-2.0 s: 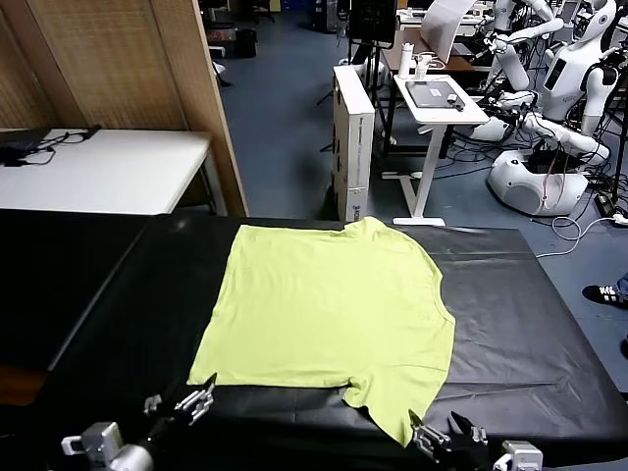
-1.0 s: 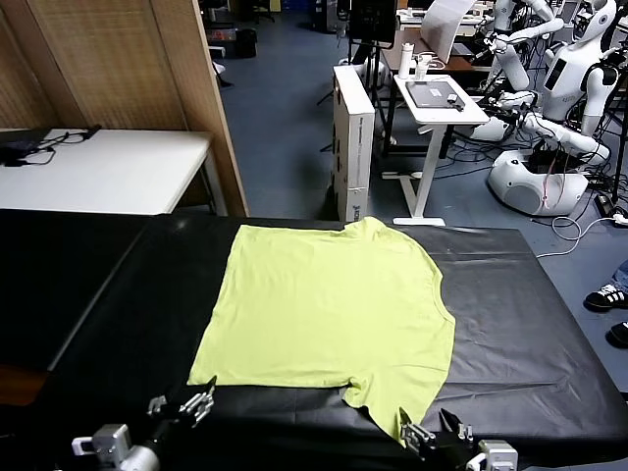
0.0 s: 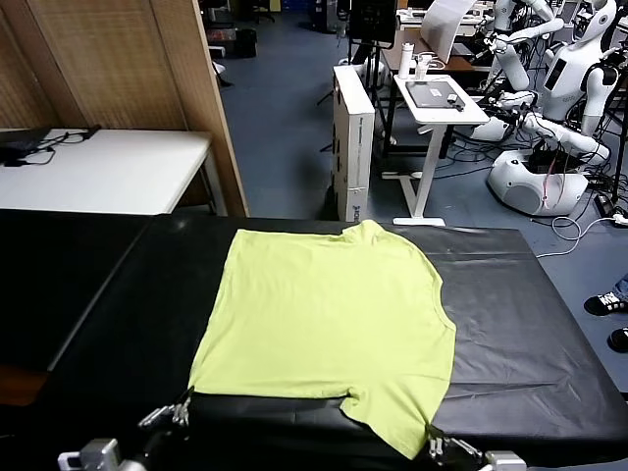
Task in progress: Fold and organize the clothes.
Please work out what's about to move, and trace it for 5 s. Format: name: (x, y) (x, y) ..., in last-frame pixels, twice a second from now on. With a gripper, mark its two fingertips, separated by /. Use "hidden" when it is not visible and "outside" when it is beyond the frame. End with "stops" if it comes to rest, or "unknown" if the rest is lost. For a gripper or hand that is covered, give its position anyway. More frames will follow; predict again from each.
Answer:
lime green T-shirt: (332, 321) (331, 323) (330, 307) (328, 294) stops
robot's left gripper: (191, 388)/(195, 388) (188, 378)/(192, 377) (192, 333)/(195, 332) (203, 306)/(206, 306) (203, 300)/(206, 299) (207, 299)/(210, 298) (212, 294)/(215, 293) (201, 298)/(228, 294) (196, 321)/(231, 316) (197, 331)/(233, 327) (206, 331)/(226, 329)
robot's right gripper: (436, 428)/(432, 428) (435, 367)/(431, 367) (436, 316)/(432, 316) (429, 292)/(425, 292) (428, 291)/(424, 292) (429, 294)/(426, 295) (431, 297)/(428, 297) (454, 300)/(418, 305) (466, 332)/(429, 339) (464, 337)/(429, 344) (445, 344)/(442, 344)

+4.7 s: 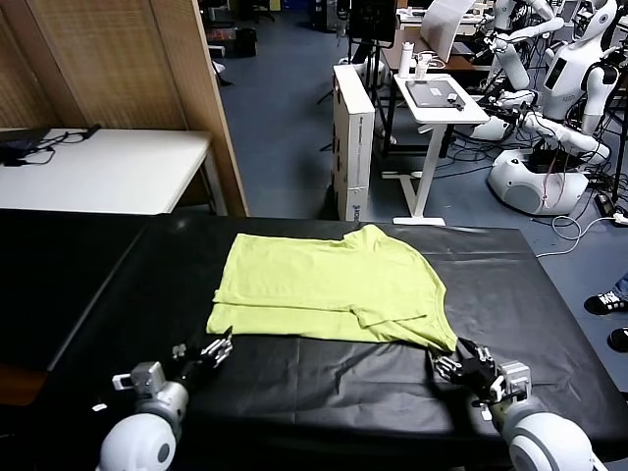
lime green T-shirt: (330, 288) (327, 295) (323, 308) (316, 326) (313, 332) stops
robot's left gripper: (198, 332)/(233, 328) (213, 331)/(217, 331) (193, 350)/(197, 349) (183, 374)/(187, 374) (171, 384)/(182, 383) (146, 377)/(190, 376) (171, 312)/(209, 309) (181, 275)/(215, 273) (192, 267)/(224, 266) (199, 267)/(230, 265) (209, 265)/(227, 264)
robot's right gripper: (455, 340)/(434, 345) (447, 350)/(443, 350) (452, 379)/(449, 379) (450, 389)/(447, 390) (459, 390)/(425, 398) (458, 351)/(418, 361) (449, 277)/(415, 282) (417, 267)/(386, 272) (400, 265)/(372, 272) (398, 264)/(371, 270) (393, 267)/(374, 271)

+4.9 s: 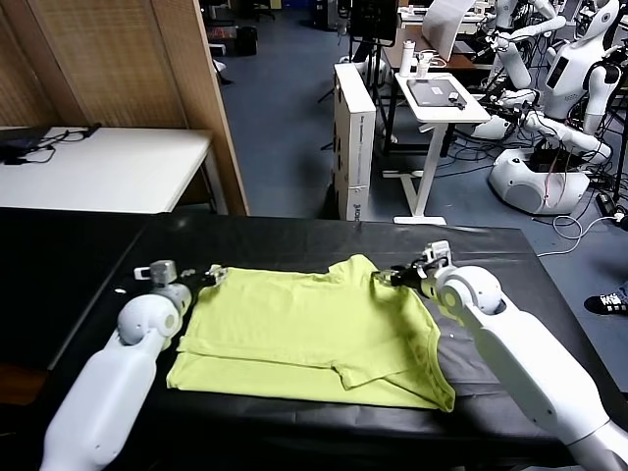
lime green T-shirt: (309, 334) (309, 334) (310, 333) (312, 333) (312, 334) (312, 334) (312, 333) (312, 333) (313, 346) (314, 356) (314, 358)
robot's left gripper: (204, 266)/(229, 265) (216, 266)/(220, 266) (210, 264)/(213, 264) (210, 269)/(222, 269) (206, 262)/(237, 261) (210, 265)/(232, 263) (219, 263)/(222, 263) (210, 262)/(213, 262) (201, 276)/(204, 276) (191, 316)/(195, 317) (184, 339)/(191, 339)
robot's right gripper: (395, 266)/(373, 271) (384, 269)/(382, 269) (390, 262)/(387, 263) (388, 270)/(386, 271) (389, 273)/(387, 273) (390, 272)/(387, 272) (391, 266)/(388, 267) (398, 265)/(396, 266) (411, 300)/(408, 301) (408, 351)/(406, 352) (410, 348)/(395, 356)

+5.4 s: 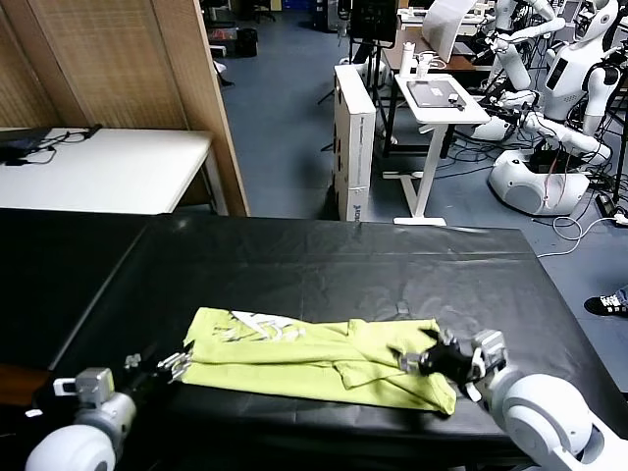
robot's left gripper: (156, 343)/(196, 341) (173, 314)/(210, 311) (183, 312)/(218, 309) (185, 312)/(219, 308) (202, 311)/(205, 311) (196, 311)/(200, 310) (174, 317)/(209, 313) (164, 338)/(196, 333) (174, 349)/(205, 343) (187, 353)/(217, 347) (205, 356)/(215, 353)
robot's right gripper: (430, 312)/(396, 325) (445, 314)/(410, 318) (449, 315)/(415, 316) (444, 319)/(413, 320) (430, 319)/(426, 319) (438, 315)/(427, 315) (463, 295)/(428, 297) (470, 298)/(432, 303) (468, 298)/(430, 303) (463, 299)/(425, 304) (458, 301)/(421, 306)

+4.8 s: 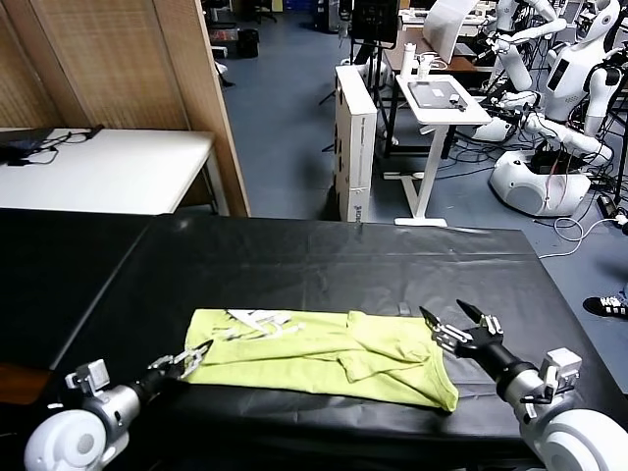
lime green T-shirt: (315, 354) (304, 353) (287, 350) (297, 349) (314, 350) (321, 352) stops
robot's left gripper: (195, 356)/(219, 350) (191, 345)/(195, 344) (156, 324)/(161, 324) (261, 330)/(265, 330) (330, 344)/(334, 345) (354, 349)/(358, 349) (358, 354)/(363, 355) (329, 340)/(362, 340) (265, 321)/(298, 321) (260, 323)/(294, 324) (258, 324)/(292, 324)
robot's right gripper: (460, 300)/(423, 306) (458, 303)/(420, 308) (459, 297)/(421, 303) (470, 314)/(428, 326) (464, 331)/(421, 344) (463, 333)/(420, 345) (460, 333)/(417, 346) (432, 341)/(393, 361) (391, 358)/(359, 390) (370, 385)/(360, 397) (379, 389)/(376, 392)

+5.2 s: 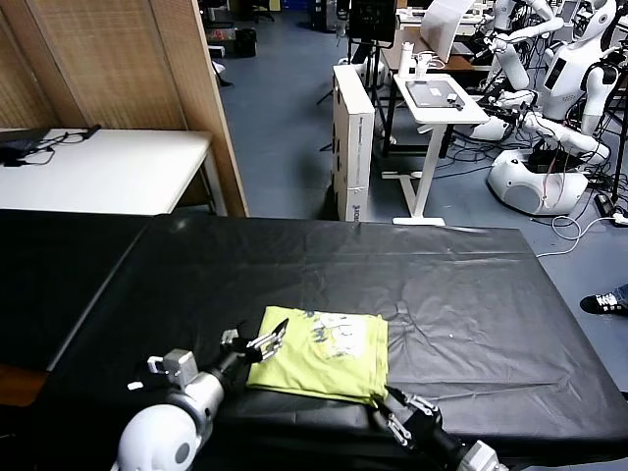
lime green T-shirt: (321, 354) (321, 354) (321, 354) (319, 354) (313, 352) (210, 334) (154, 315) (253, 327) (278, 338) stops
robot's left gripper: (255, 319)/(289, 321) (252, 327)/(285, 328) (254, 337)/(286, 334) (258, 342)/(282, 336) (261, 332)/(265, 331) (163, 312)/(168, 311) (131, 278)/(136, 277) (289, 318)/(293, 317) (286, 318)/(316, 315) (242, 307)/(277, 303) (237, 315)/(272, 310)
robot's right gripper: (388, 379)/(372, 394) (412, 356)/(374, 381) (413, 354)/(374, 379) (413, 352)/(374, 377) (415, 350)/(376, 375) (419, 344)/(381, 365) (423, 344)/(385, 364) (425, 348)/(386, 367) (407, 351)/(370, 362) (381, 345)/(347, 347) (350, 347)/(316, 351)

